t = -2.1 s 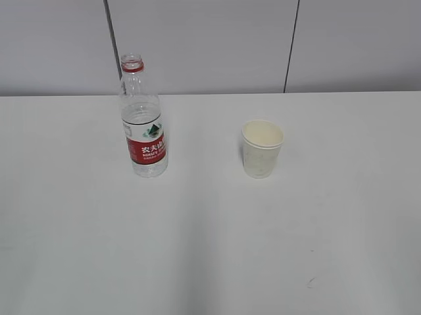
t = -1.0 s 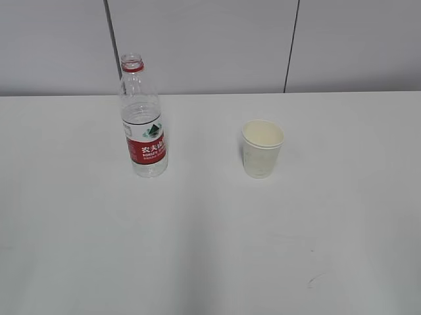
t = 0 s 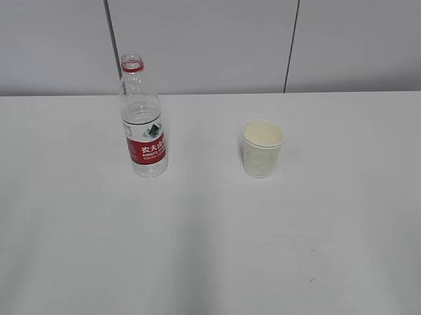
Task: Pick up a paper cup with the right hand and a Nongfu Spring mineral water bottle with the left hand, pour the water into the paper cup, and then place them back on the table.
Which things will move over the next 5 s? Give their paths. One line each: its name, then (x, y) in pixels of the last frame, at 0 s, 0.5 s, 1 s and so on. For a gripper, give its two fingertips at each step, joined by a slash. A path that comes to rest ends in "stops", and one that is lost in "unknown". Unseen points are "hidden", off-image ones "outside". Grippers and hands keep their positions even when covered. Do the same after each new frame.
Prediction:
robot's left gripper: outside outside outside outside outside outside outside/(10, 121) (11, 130)/(49, 138) (24, 132)/(59, 140) stops
robot's right gripper: outside outside outside outside outside (409, 88)/outside (360, 124)/(399, 112) (322, 140)/(355, 125) (293, 154)/(321, 141) (271, 163)/(294, 149) (257, 165)/(278, 150)

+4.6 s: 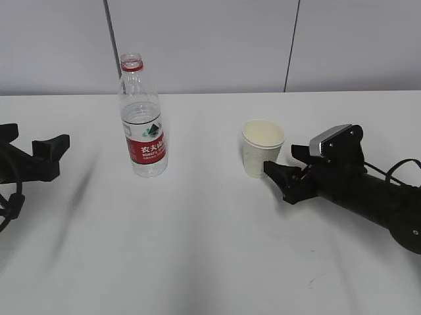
clear water bottle with red label: (142, 122) (142, 122) (142, 122) (142, 122) (142, 122) (142, 122) (142, 122) (140, 120) (137, 116) (133, 94) (138, 87)
white paper cup: (262, 148) (262, 148) (262, 145) (254, 146) (245, 147) (241, 147) (239, 142) (233, 137) (226, 144) (215, 138) (216, 134)
robot's left gripper: (24, 132)/(59, 140) (24, 131)/(59, 139) (24, 130)/(59, 137) (27, 128)/(62, 135) (63, 147)/(92, 155) (119, 126)/(144, 138) (138, 124)/(161, 136) (139, 131)/(158, 139) (138, 130)/(151, 137) (128, 108)/(142, 119) (127, 96)/(139, 110)
robot's right gripper: (268, 166)/(291, 152) (255, 164)/(275, 149) (248, 159)/(267, 144) (244, 158)/(260, 144) (230, 161)/(245, 146) (230, 161)/(244, 146) (229, 161)/(244, 146) (221, 146)/(235, 130) (216, 160)/(228, 143) (206, 155)/(218, 137) (205, 152)/(217, 135)

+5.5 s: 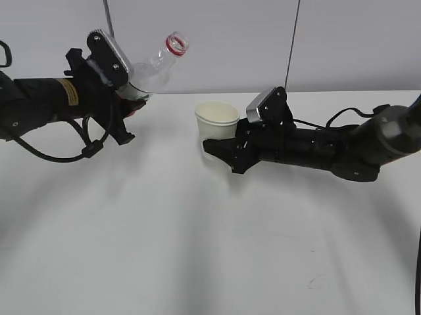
clear water bottle with red label: (142, 80) (139, 79) (137, 78) (139, 86) (142, 82) (145, 88) (145, 91) (145, 93) (145, 94) stops
white paper cup: (217, 129) (213, 131) (210, 133) (210, 128) (210, 132) (210, 132) (209, 135) (208, 139) (207, 143) (207, 147) (207, 149)
robot's left gripper: (132, 85)/(141, 101) (136, 87)/(142, 105) (129, 75)/(135, 93) (133, 81)/(136, 99) (129, 72)/(130, 91) (135, 75)/(134, 94) (138, 76)/(136, 95) (134, 77)/(131, 96) (133, 77)/(130, 96) stops
robot's right gripper: (207, 144)/(221, 129) (205, 139)/(218, 124) (202, 149)/(214, 132) (203, 143)/(215, 127) (203, 147)/(215, 130) (204, 148)/(216, 131) (203, 153)/(214, 135) (202, 155)/(213, 137) (202, 160)/(211, 142) (202, 165)/(211, 146) (202, 165)/(211, 146)

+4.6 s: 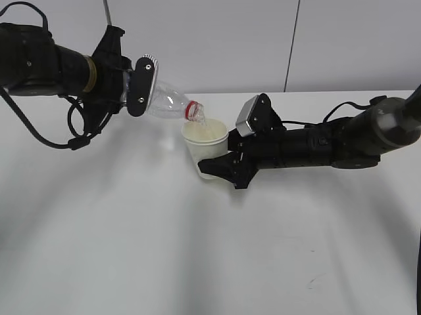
clear water bottle with red label: (144, 96) (144, 97) (143, 97) (143, 97) (149, 85) (156, 76) (145, 75) (136, 83) (141, 98) (149, 113) (151, 118)
white paper cup: (207, 148) (207, 150) (207, 151) (207, 151) (207, 140) (213, 121) (231, 105) (245, 110) (247, 120) (247, 125) (246, 127)
robot's left gripper: (133, 77)/(129, 95) (131, 77)/(127, 95) (131, 77)/(126, 94) (131, 76)/(126, 94) (131, 79)/(135, 98) (139, 78)/(152, 94) (136, 93)/(153, 103) (133, 103)/(151, 110) (144, 118)/(161, 125) (150, 132)/(166, 139) (153, 133)/(170, 141)
robot's right gripper: (202, 165)/(211, 146) (202, 165)/(210, 146) (202, 167)/(210, 148) (202, 168)/(210, 149) (200, 155)/(210, 137) (203, 137)/(216, 120) (223, 117)/(238, 104) (233, 123)/(249, 112) (235, 136)/(250, 124) (236, 139)/(251, 127) (232, 141)/(251, 126)

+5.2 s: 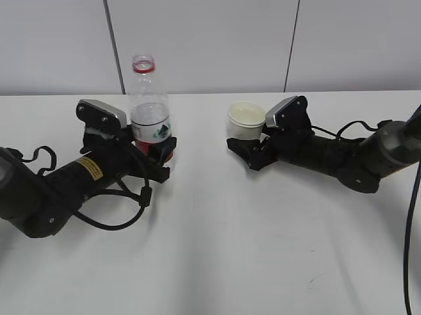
robot's left gripper: (150, 131)/(171, 141) (134, 152)/(160, 163) (106, 159)/(135, 168) (73, 150)/(106, 157) (61, 134)/(94, 138) (61, 115)/(95, 122) (80, 124)/(111, 130) (66, 128)/(96, 130) (24, 125)/(57, 132) outside/(31, 157) outside/(32, 158)
robot's right gripper: (230, 143)/(250, 126) (235, 150)/(254, 134) (249, 148)/(268, 133) (287, 134)/(308, 126) (302, 126)/(326, 121) (336, 103)/(365, 98) (377, 119)/(412, 119) (360, 112)/(394, 112) (365, 117)/(399, 116) (375, 137)/(410, 137) (385, 121)/outside

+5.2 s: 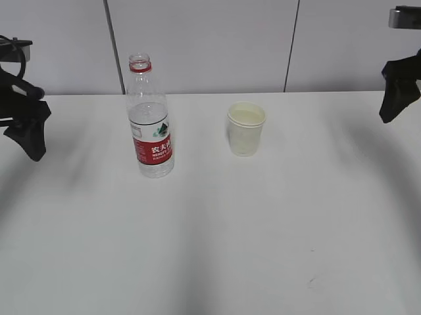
robot's left gripper: outside/(31, 152) outside/(8, 138) outside outside outside stops
robot's right gripper: (389, 115)/outside (408, 118)/outside outside outside outside outside stops

